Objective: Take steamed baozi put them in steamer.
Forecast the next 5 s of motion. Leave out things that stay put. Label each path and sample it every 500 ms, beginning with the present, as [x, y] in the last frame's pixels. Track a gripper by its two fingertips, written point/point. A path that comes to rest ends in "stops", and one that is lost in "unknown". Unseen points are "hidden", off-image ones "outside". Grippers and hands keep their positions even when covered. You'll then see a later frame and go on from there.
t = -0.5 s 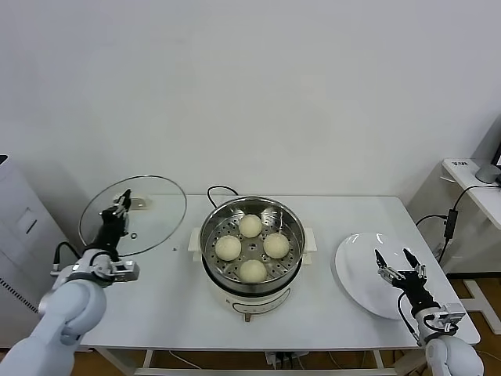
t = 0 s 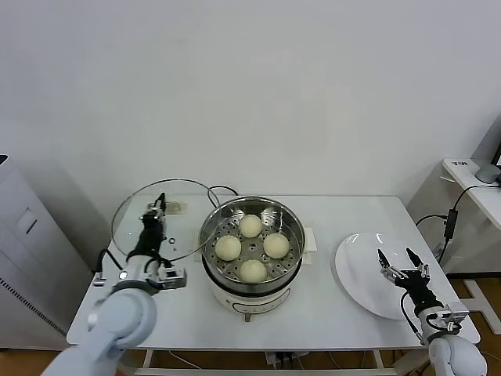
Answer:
round glass lid: [166, 221] [199, 225] [232, 229] [246, 235] [251, 239] stops
robot's left gripper: [157, 195]/[158, 196] [194, 196]/[194, 197] [229, 202]/[229, 203] [244, 209]/[244, 210] [249, 213]/[250, 214] [251, 213]/[251, 215] [250, 212]/[251, 221] [235, 210]/[248, 235] [196, 181]/[228, 200] [145, 212]/[175, 216] [143, 239]/[171, 242]
robot's right gripper: [410, 250]/[383, 250] [407, 252]/[381, 251] [407, 254]/[380, 253] [407, 256]/[380, 255] [407, 259]/[381, 257] [410, 262]/[384, 260] [410, 263]/[383, 262] [411, 263]/[384, 261] [406, 259]/[380, 258] [413, 251]/[385, 251] [416, 249]/[387, 248]

